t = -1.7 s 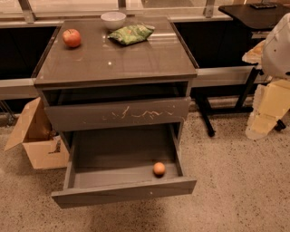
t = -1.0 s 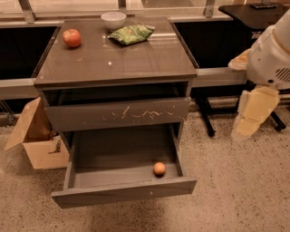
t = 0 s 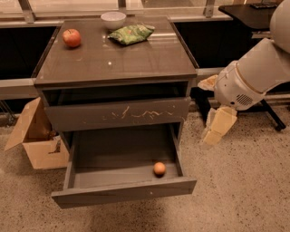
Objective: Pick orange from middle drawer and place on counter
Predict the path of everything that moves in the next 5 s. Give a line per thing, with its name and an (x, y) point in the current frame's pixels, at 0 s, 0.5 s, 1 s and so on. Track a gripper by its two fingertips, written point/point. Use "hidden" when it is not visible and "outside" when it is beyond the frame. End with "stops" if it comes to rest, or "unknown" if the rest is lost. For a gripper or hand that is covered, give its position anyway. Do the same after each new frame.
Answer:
robot gripper: (198, 85)/(203, 146) (184, 104)/(190, 162) (174, 121)/(181, 176) (167, 132)/(175, 184) (164, 131)/(174, 179) (165, 130)/(173, 173) (164, 130)/(171, 171) (160, 132)/(167, 170) (156, 135)/(162, 172) (155, 138)/(161, 175) (154, 143)/(159, 176)

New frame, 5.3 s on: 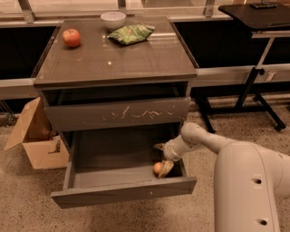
orange: (159, 169) (160, 164) (161, 160) (164, 154) (169, 151) (170, 142) (173, 129) (172, 110) (171, 92) (168, 74) (163, 60)
robot gripper: (154, 146)/(159, 177) (156, 149)/(159, 172) (157, 152)/(159, 167) (159, 146)/(162, 162) (164, 143)/(167, 159) (164, 133)/(167, 152) (166, 118)/(171, 141) (164, 100)/(169, 123) (163, 81)/(168, 105) (161, 64)/(165, 87) (156, 49)/(160, 72)

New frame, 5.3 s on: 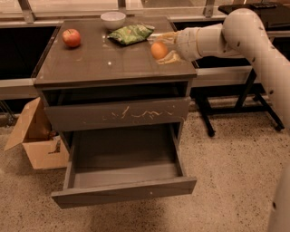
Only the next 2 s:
orange: (159, 50) (155, 46) (153, 46) (156, 51) (158, 52)
robot gripper: (153, 40)/(157, 62) (150, 36)/(151, 57) (148, 38)/(148, 56) (151, 40)/(150, 60) (152, 35)/(152, 64)

